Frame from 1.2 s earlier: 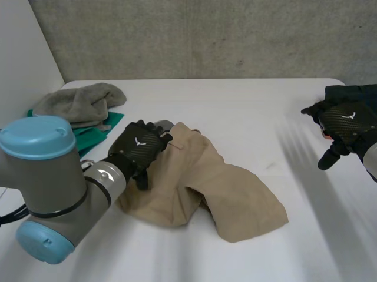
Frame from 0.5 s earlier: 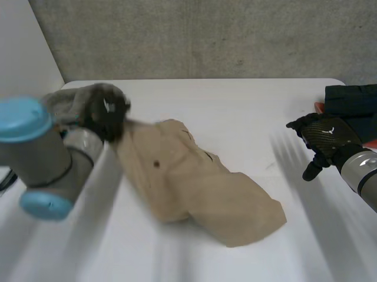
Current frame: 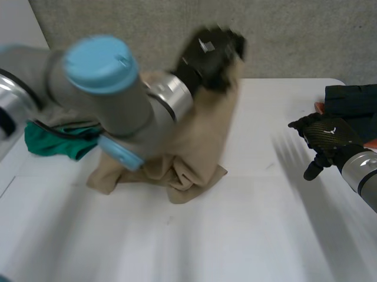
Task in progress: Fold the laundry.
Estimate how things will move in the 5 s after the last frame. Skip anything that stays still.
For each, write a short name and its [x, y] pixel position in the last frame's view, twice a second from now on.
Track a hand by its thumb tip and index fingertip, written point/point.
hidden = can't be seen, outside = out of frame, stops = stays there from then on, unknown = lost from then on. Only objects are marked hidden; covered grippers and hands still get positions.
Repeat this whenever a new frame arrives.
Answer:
tan shorts: [173, 137] [188, 162] [191, 163] [209, 172] [209, 177] [208, 183] [203, 55] [193, 126] [197, 182] [190, 180] [188, 181]
left robot hand: [226, 88]/[240, 57] [164, 156]/[177, 98] [139, 184]/[148, 166] [161, 145]/[170, 126] [143, 160]/[150, 142] [124, 176]/[130, 159] outside [127, 158]/[135, 140] [112, 250]/[135, 221] [129, 162]/[145, 137] [110, 179]/[127, 153]
right robot hand: [307, 178]/[289, 125] [299, 173]/[268, 123] [266, 179]/[248, 160] [302, 206]/[277, 185] [266, 186]/[249, 167] [230, 167]/[222, 148] outside [255, 154]/[243, 135] [281, 221]/[257, 203] [270, 207]/[248, 186] [265, 211]/[244, 190]

